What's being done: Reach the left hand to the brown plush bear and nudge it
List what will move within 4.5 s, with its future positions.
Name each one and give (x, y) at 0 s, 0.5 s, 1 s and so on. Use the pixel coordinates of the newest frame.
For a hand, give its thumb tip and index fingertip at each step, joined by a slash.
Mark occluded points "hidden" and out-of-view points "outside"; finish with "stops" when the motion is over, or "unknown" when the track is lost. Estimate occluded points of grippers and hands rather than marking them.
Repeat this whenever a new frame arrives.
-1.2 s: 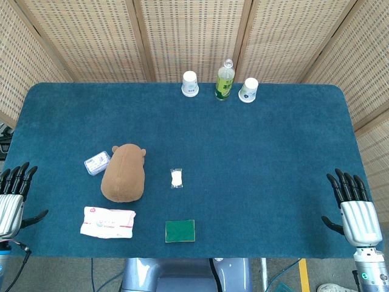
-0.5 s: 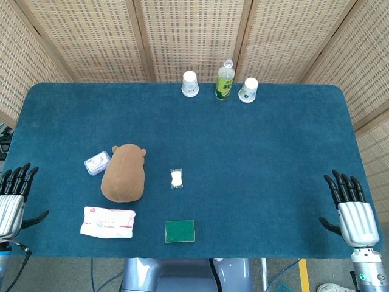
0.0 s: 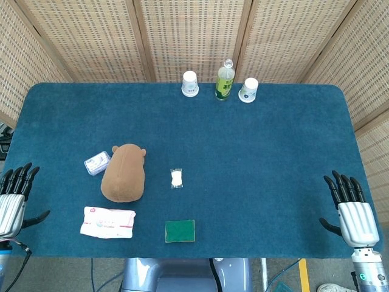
left robot hand: (50, 211)/(39, 167) (56, 189)/(53, 162) (71, 161)/(70, 147) (94, 150)/(92, 142) (111, 151)/(110, 144) (117, 150)/(117, 145) (119, 149)/(120, 145) stops
right robot hand: (320, 219)/(325, 176) (317, 220)/(320, 178) (318, 218)/(322, 176) (322, 216)/(328, 173) (326, 215)/(335, 172) (325, 215)/(334, 172) (324, 215)/(333, 172) stops

